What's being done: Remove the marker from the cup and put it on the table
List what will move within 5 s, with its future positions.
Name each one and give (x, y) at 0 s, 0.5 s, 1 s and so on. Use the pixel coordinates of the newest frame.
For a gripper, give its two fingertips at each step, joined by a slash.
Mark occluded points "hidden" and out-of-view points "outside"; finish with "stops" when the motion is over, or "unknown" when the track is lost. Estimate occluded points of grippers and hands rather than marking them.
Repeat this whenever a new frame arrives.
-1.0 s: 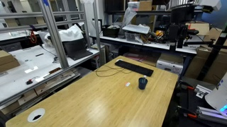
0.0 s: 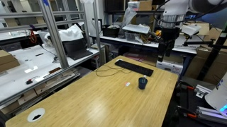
gripper: (166, 56)/(160, 61) (161, 60)/(154, 63) (161, 60)/(153, 64) (155, 65)/(144, 65) (155, 68)/(143, 67) (152, 71)/(141, 68) (149, 74)/(140, 71) (146, 77)/(141, 75) (146, 80)/(143, 79) (146, 80)/(142, 79) (144, 80)/(144, 80)

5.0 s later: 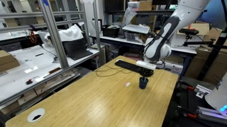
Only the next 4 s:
black and white marker: (144, 81) (144, 81) (145, 81) (146, 81) (144, 80) (143, 73) (138, 73) (129, 89) (128, 99)
gripper: (144, 80)/(144, 80) (143, 80)/(141, 79) (149, 81)/(142, 79) (148, 79)/(146, 79) (145, 78)/(143, 78) (144, 71)/(142, 70) (140, 68)/(138, 68) (131, 81)/(129, 80) (131, 95)/(128, 95)

